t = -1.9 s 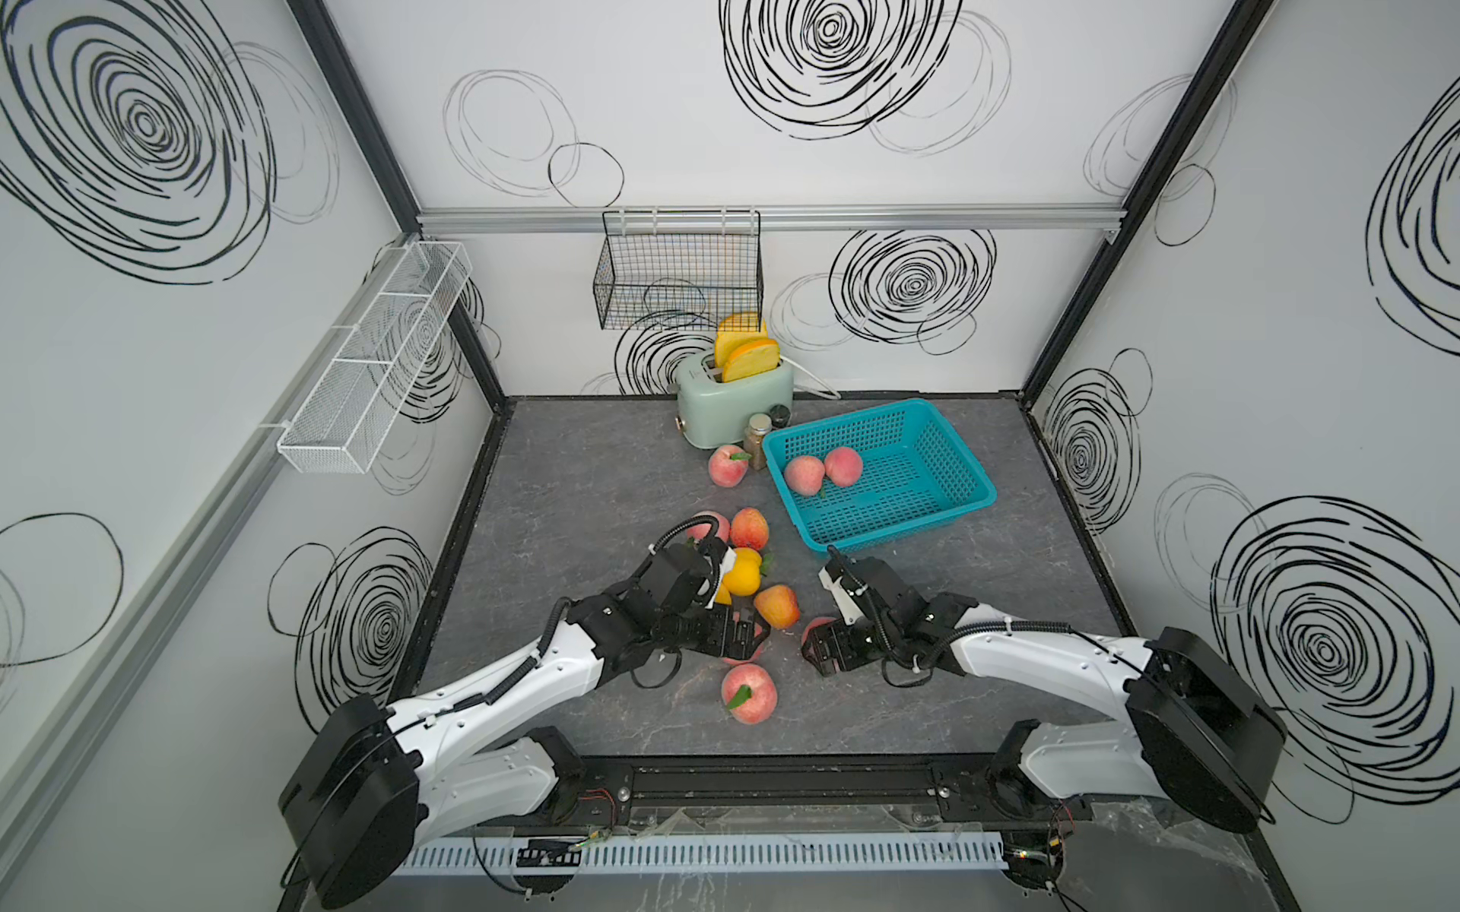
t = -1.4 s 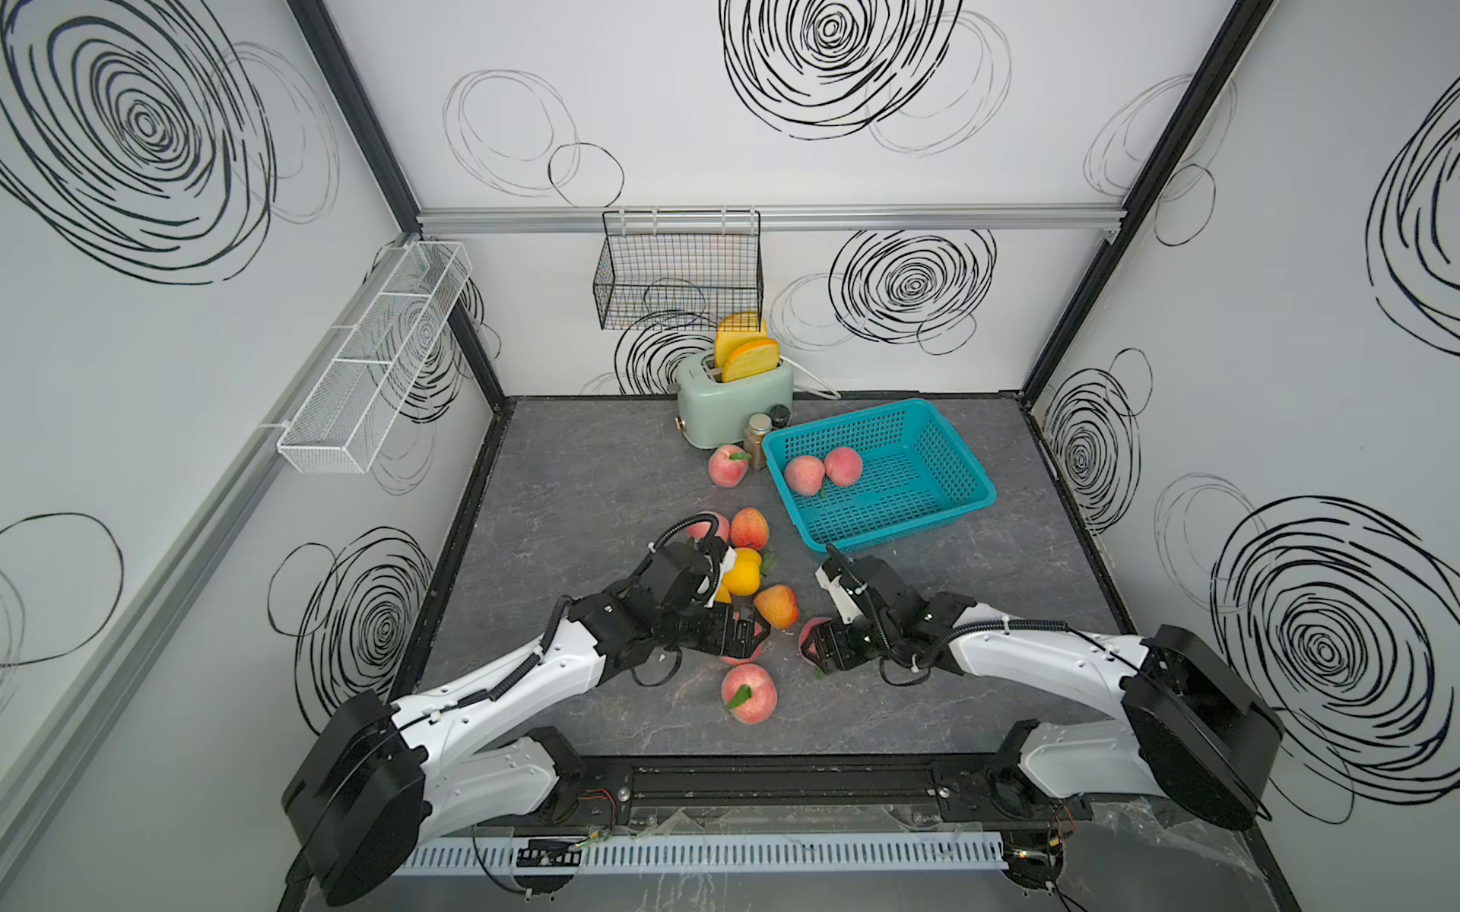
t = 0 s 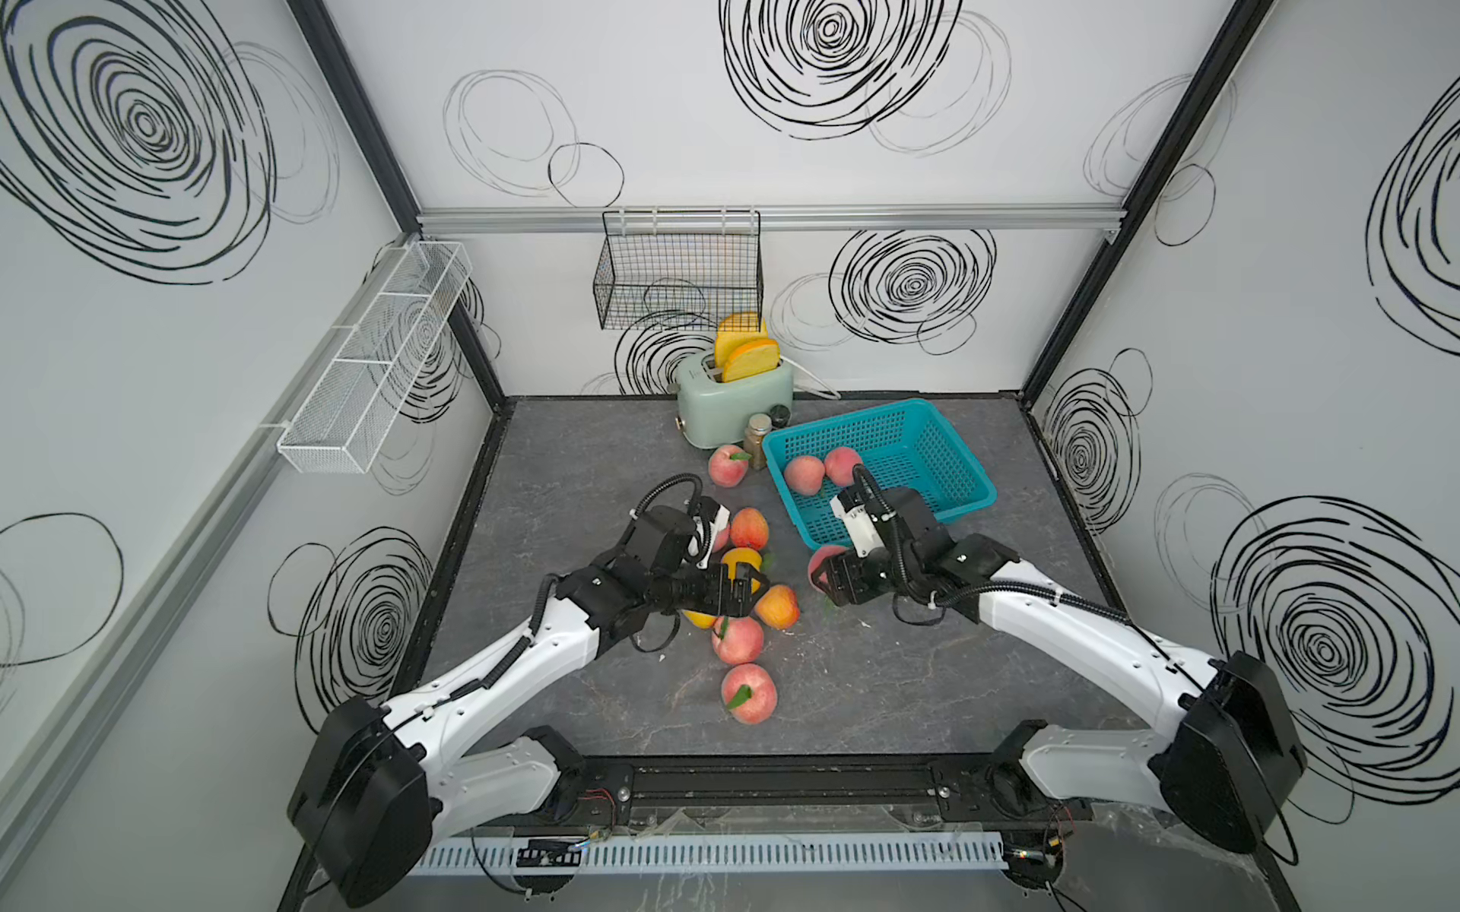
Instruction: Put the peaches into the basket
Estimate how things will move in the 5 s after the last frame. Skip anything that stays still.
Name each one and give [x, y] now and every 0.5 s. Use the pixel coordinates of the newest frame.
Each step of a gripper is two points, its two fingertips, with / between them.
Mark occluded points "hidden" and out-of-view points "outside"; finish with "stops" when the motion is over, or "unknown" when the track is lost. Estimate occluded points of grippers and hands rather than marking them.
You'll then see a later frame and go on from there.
small pink peach: [830, 568] [850, 535] [869, 503] [885, 474] [887, 459] stops
left gripper: [755, 606]/[764, 579] [768, 585]/[780, 559] [781, 564]/[797, 538] [795, 542]/[813, 517] [811, 515]/[826, 490] [818, 505]/[833, 480] [816, 501]/[832, 477] [808, 501]/[823, 478] [790, 506]/[805, 483] [771, 513]/[785, 490] [766, 537]/[778, 512]
right gripper: [826, 595]/[819, 563] [843, 559]/[837, 529] [860, 523]/[855, 495] [874, 491]/[869, 464] [874, 472]/[871, 444] [872, 465]/[871, 438] [870, 465]/[870, 438] [865, 468]/[865, 440] [862, 470]/[862, 440] stops

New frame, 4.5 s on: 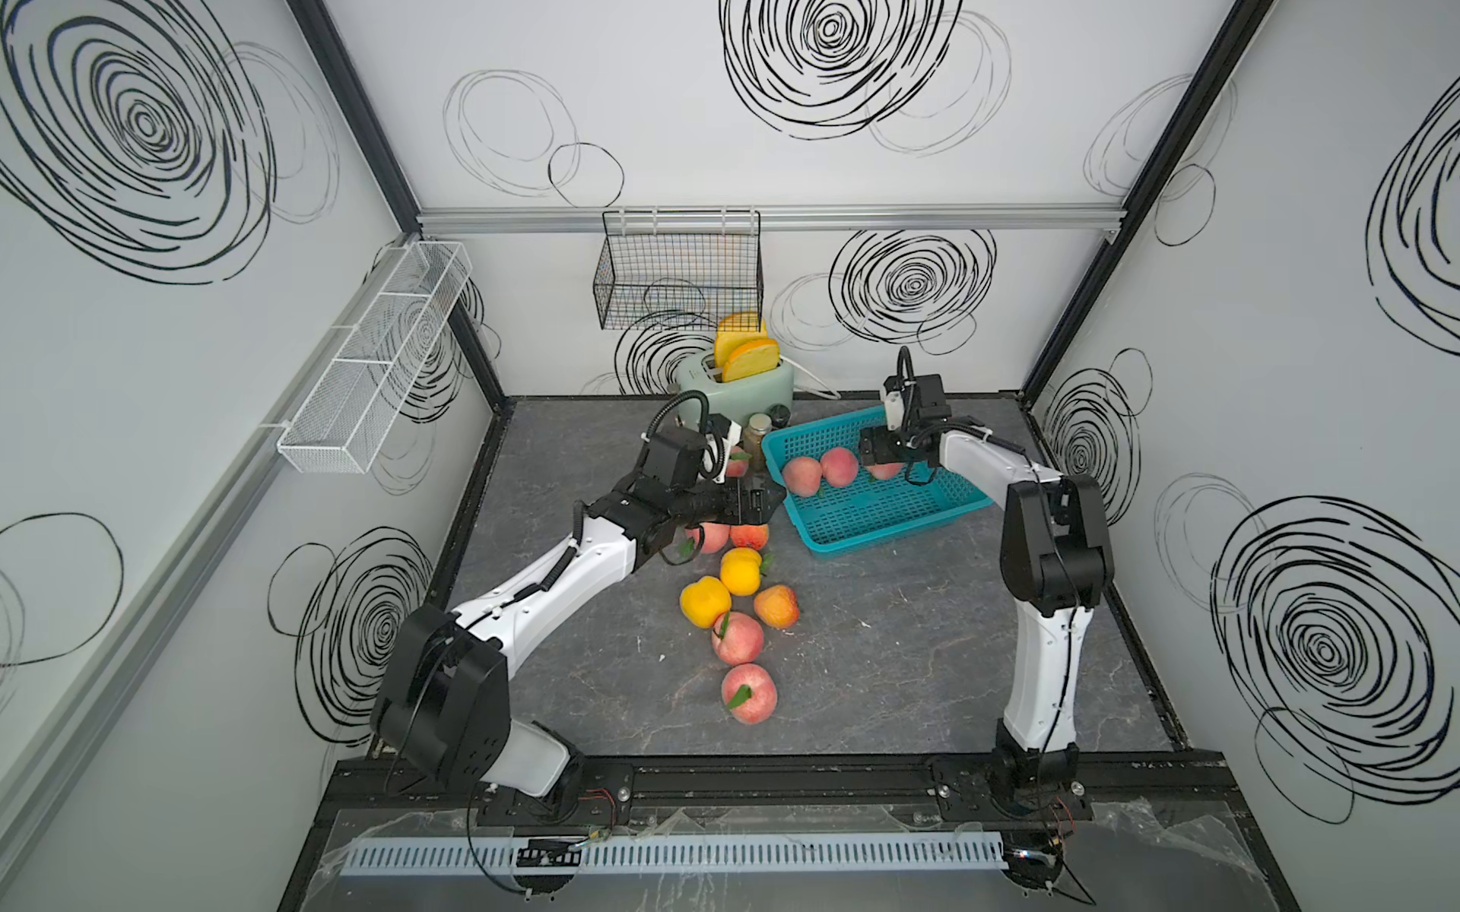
pink peach with green leaf: [748, 693] [748, 693] [748, 693] [748, 693] hidden hidden hidden hidden hidden hidden [755, 584]
left gripper: [771, 513]/[785, 490] [766, 537]/[778, 512] [766, 584]/[780, 559] [771, 657]/[788, 625] [770, 714]/[785, 672] [766, 732]/[780, 683] [768, 734]/[782, 685] [770, 734]/[782, 686] [764, 731]/[777, 686] [764, 691]/[782, 654] [757, 606]/[778, 577]
right gripper: [865, 461]/[862, 431] [865, 459]/[859, 429] [862, 481]/[853, 447] [864, 545]/[846, 511] [861, 604]/[834, 568] [858, 632]/[827, 595] [858, 636]/[824, 600] [858, 636]/[824, 600] [856, 634]/[824, 600] [858, 622]/[824, 586] [869, 622]/[828, 579]

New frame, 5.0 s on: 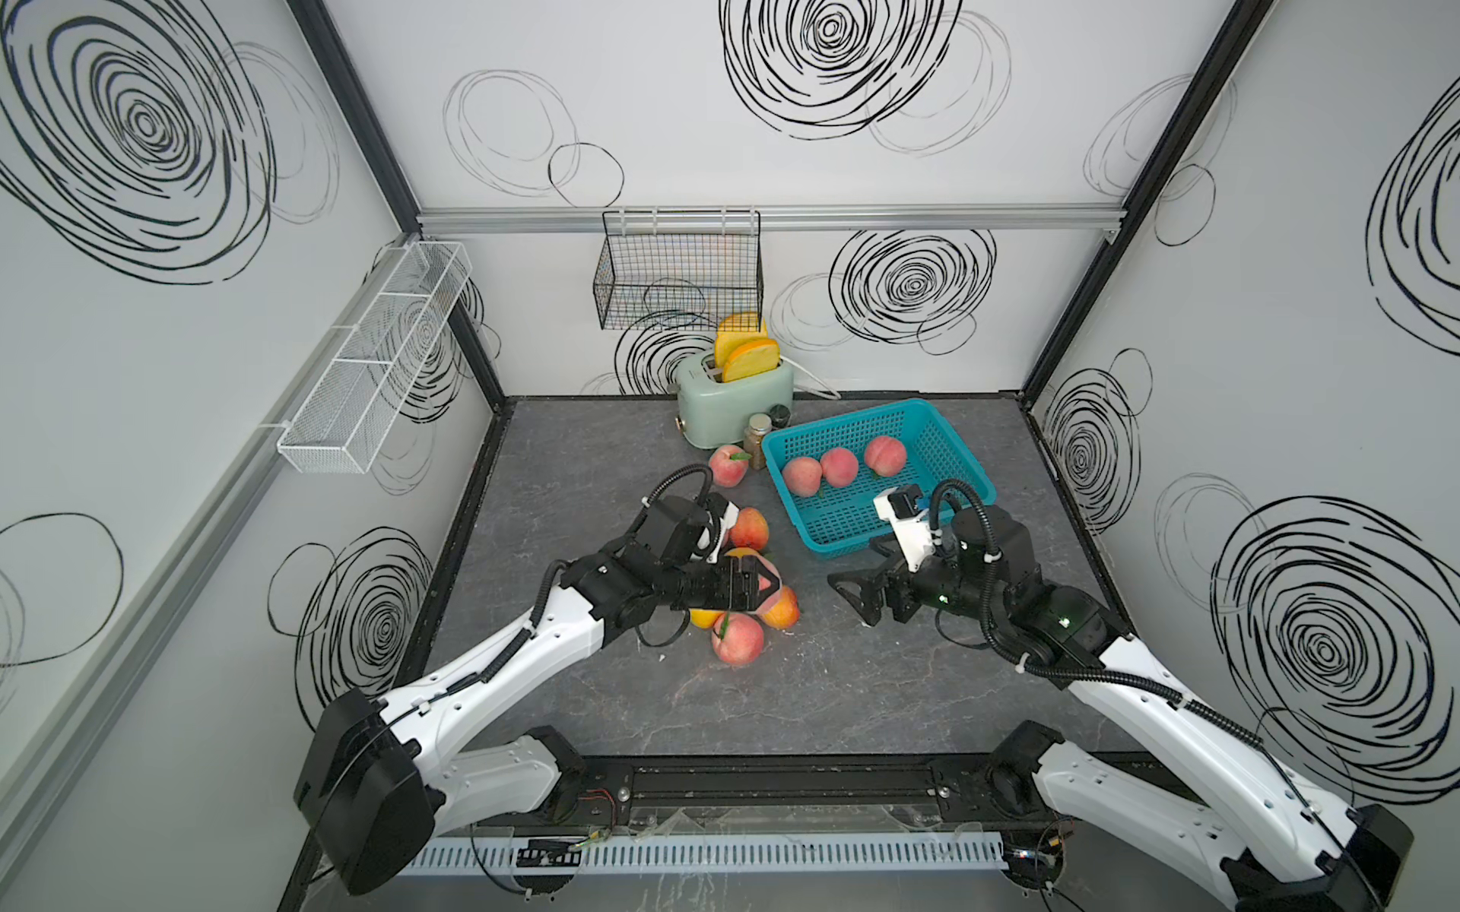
pink peach with green leaf: [755, 584] [775, 552] [792, 526] [796, 525] [798, 524] [800, 524] [837, 499] [846, 478] [845, 471] [842, 480] [839, 489]
left gripper: [757, 606]/[778, 577] [771, 574]/[796, 548] [783, 547]/[811, 524] [789, 547]/[814, 524] [792, 547]/[817, 524] [792, 549]/[820, 524] [770, 539]/[799, 517] [760, 528]/[781, 506] [757, 524]/[770, 501] stops
right gripper: [869, 622]/[828, 579] [850, 611]/[810, 570] [834, 601]/[795, 562] [827, 594]/[790, 556] [824, 591]/[787, 552] [824, 587]/[789, 550] [847, 544]/[818, 513] [852, 506]/[830, 479] [847, 489]/[830, 465] [838, 498]/[823, 475] [829, 508]/[816, 486]

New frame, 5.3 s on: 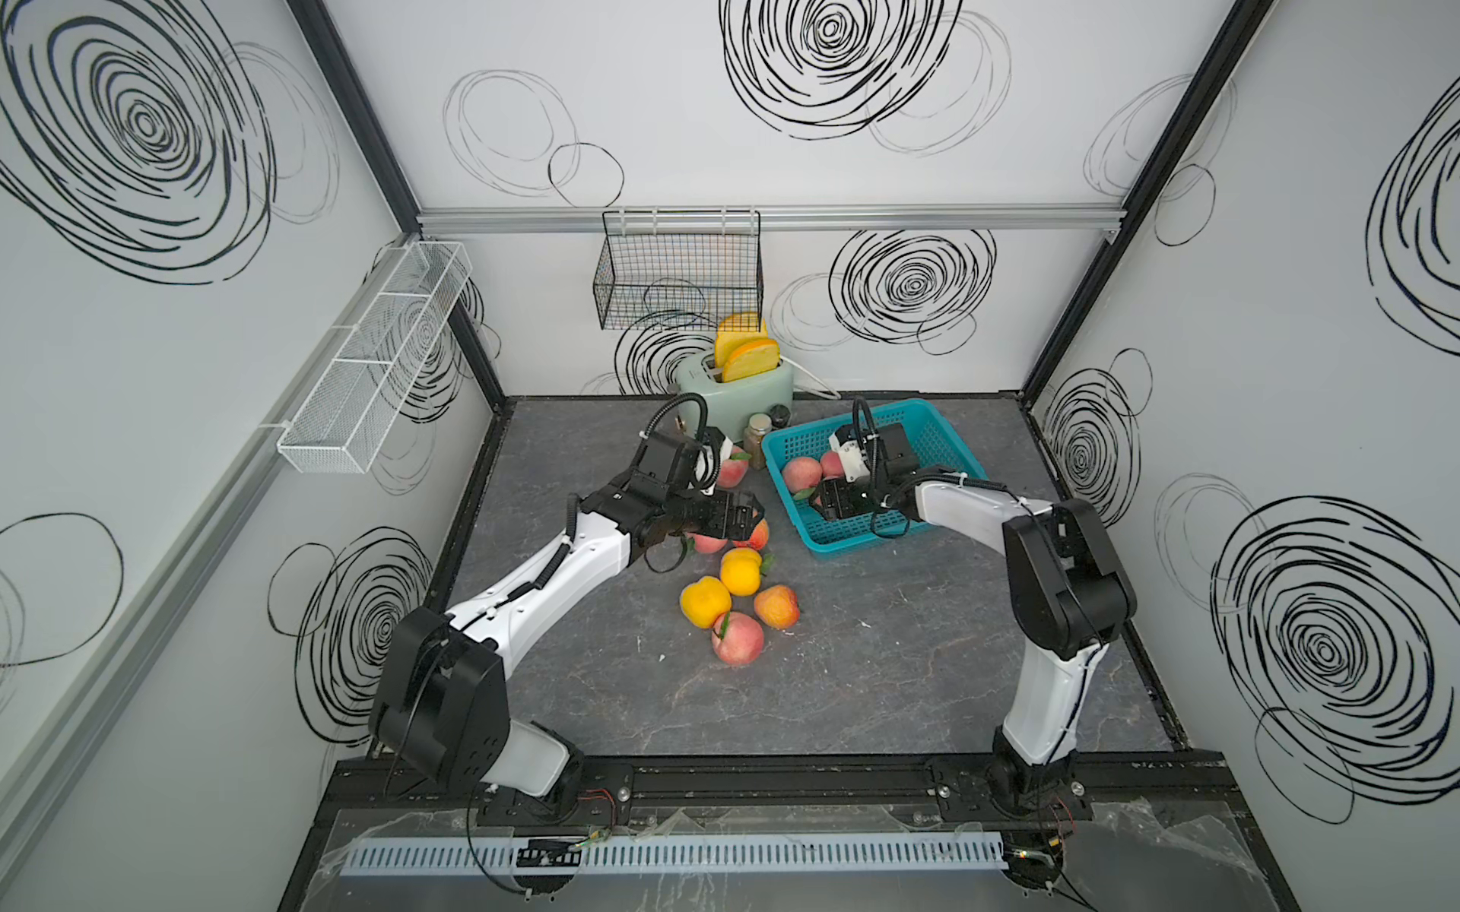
left gripper: [751, 534]/[764, 511] [748, 536]/[762, 513] [748, 536]/[762, 513] [748, 536]/[762, 513] [746, 538]/[760, 513] [732, 557]/[745, 531] [716, 589]/[730, 562] [707, 609]/[721, 584] stops
right gripper: [824, 513]/[812, 492] [819, 518]/[805, 499] [819, 518]/[805, 499] [817, 522]/[801, 497] [824, 502]/[810, 477] [824, 517]/[806, 486] [817, 565]/[795, 529] [806, 613]/[782, 579] [797, 631]/[772, 598] [789, 637]/[766, 603] [785, 640]/[763, 608]

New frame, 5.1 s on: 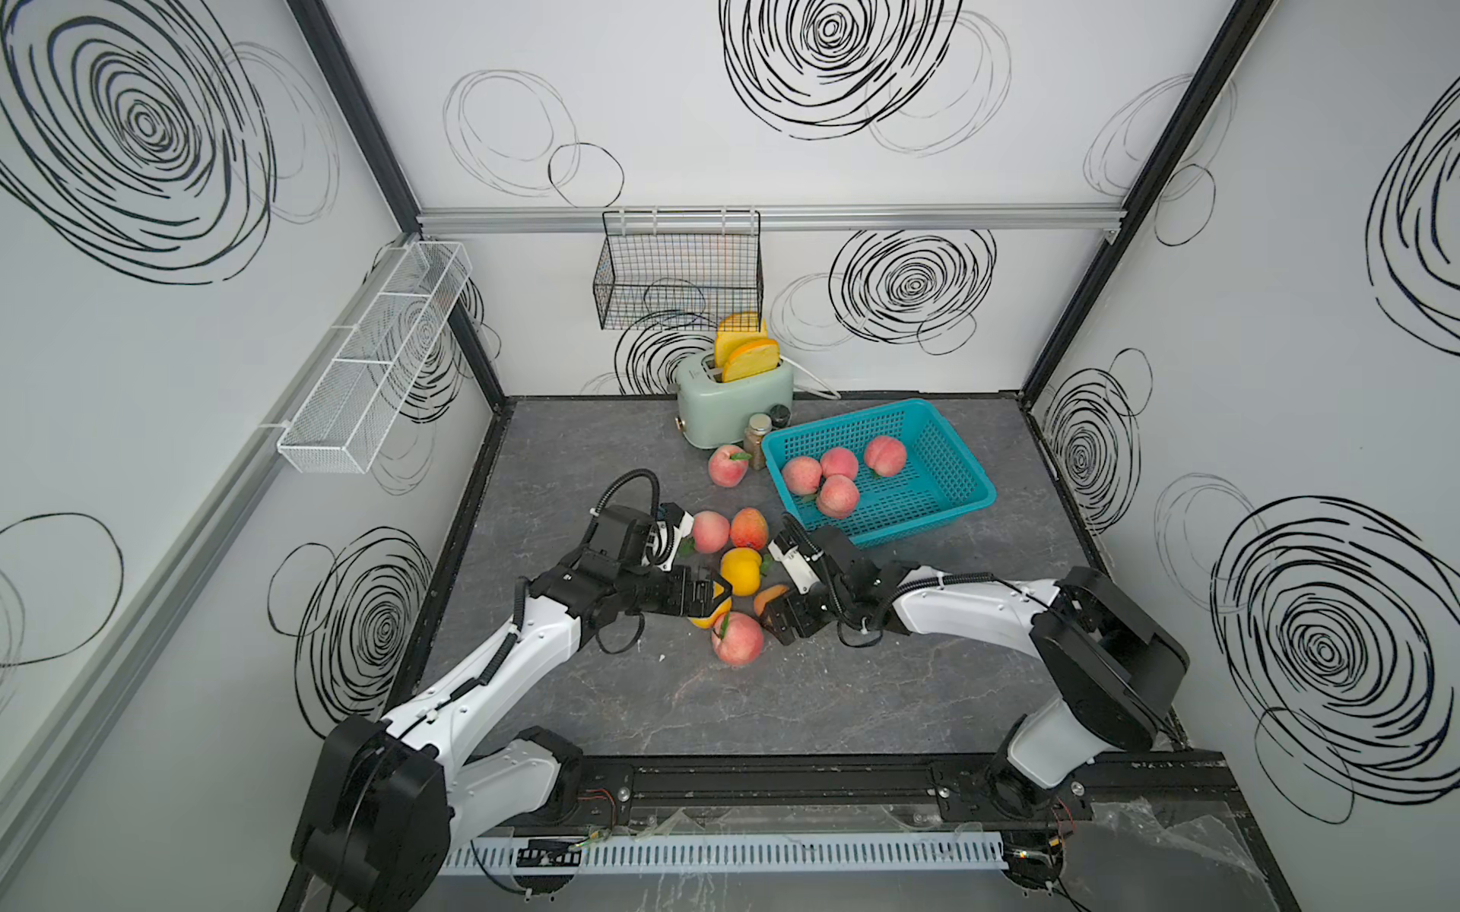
orange peach: [776, 606] [776, 606] [778, 605] [780, 604] [786, 588] [792, 552] [835, 492] [881, 481] stops
left gripper: [714, 611]/[730, 586] [716, 609]/[732, 586] [716, 609]/[732, 585] [716, 609]/[732, 584] [721, 601]/[736, 578] [730, 584]/[746, 559] [746, 563]/[760, 540] [760, 547]/[773, 524] [765, 542]/[783, 520] stops
right gripper: [785, 641]/[762, 609] [782, 636]/[760, 604] [785, 634]/[764, 603] [787, 632]/[769, 602] [793, 620]/[772, 589] [798, 586]/[776, 556] [835, 522]/[817, 495] [874, 502]/[865, 472] stops

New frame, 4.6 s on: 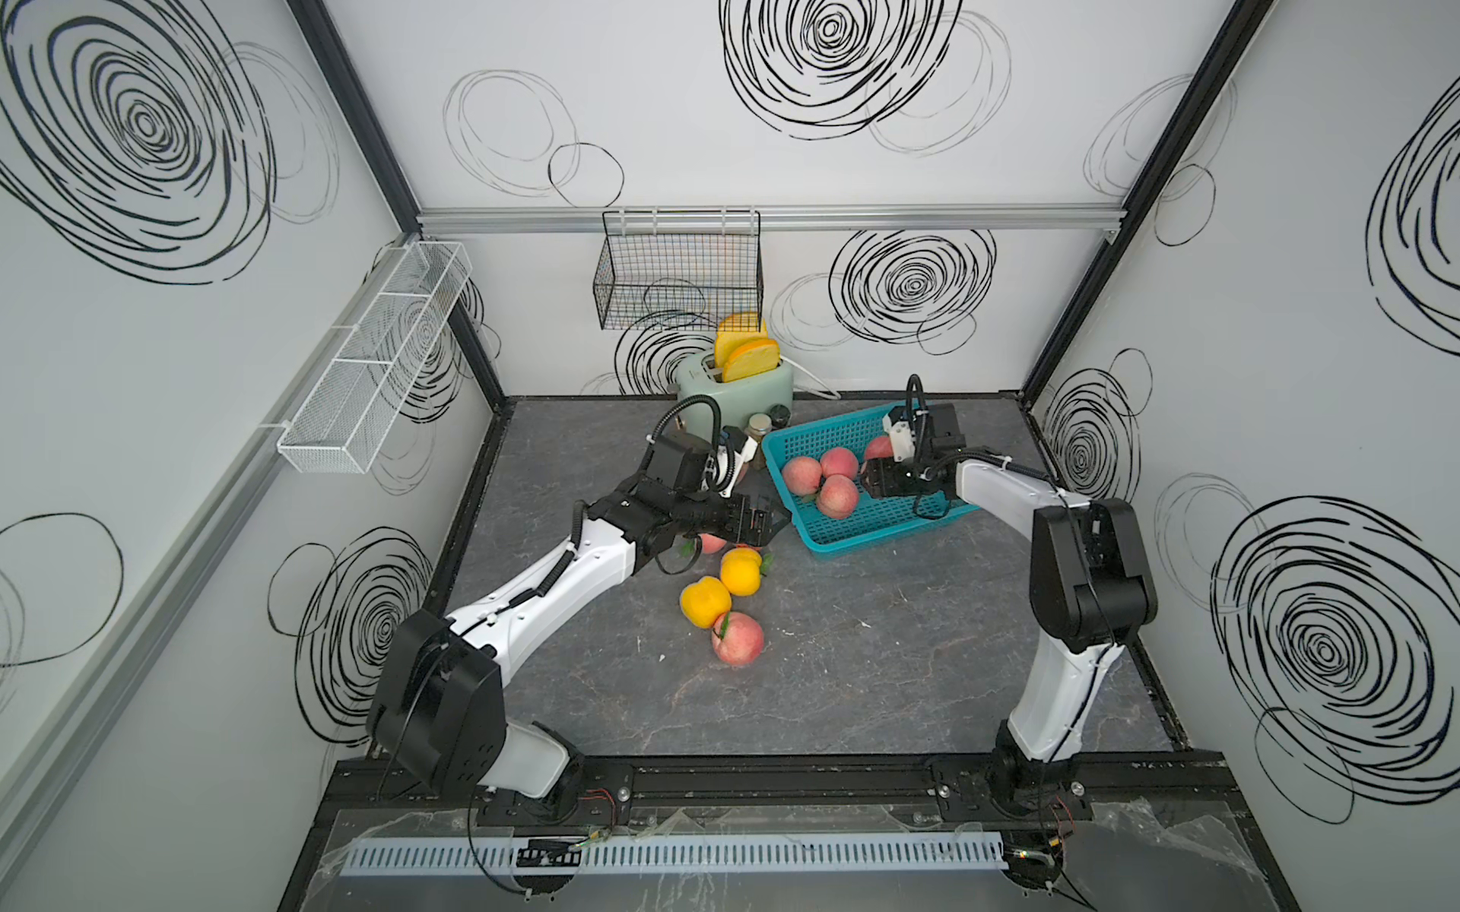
left gripper: [766, 540]/[789, 518] [766, 540]/[789, 518] [766, 540]/[789, 518] [766, 540]/[789, 518] [759, 551]/[778, 525] [745, 572]/[763, 545] [733, 591]/[751, 563] [724, 604]/[739, 576] [716, 605]/[729, 578] [713, 622]/[727, 597] [712, 632]/[725, 606]
right gripper: [874, 495]/[867, 467] [871, 502]/[865, 474] [871, 502]/[865, 474] [868, 492]/[863, 463] [863, 485]/[857, 453] [848, 514]/[834, 482] [827, 556]/[808, 523] [809, 602]/[784, 568] [802, 653]/[770, 619] [786, 667]/[754, 636] [772, 676]/[741, 646]

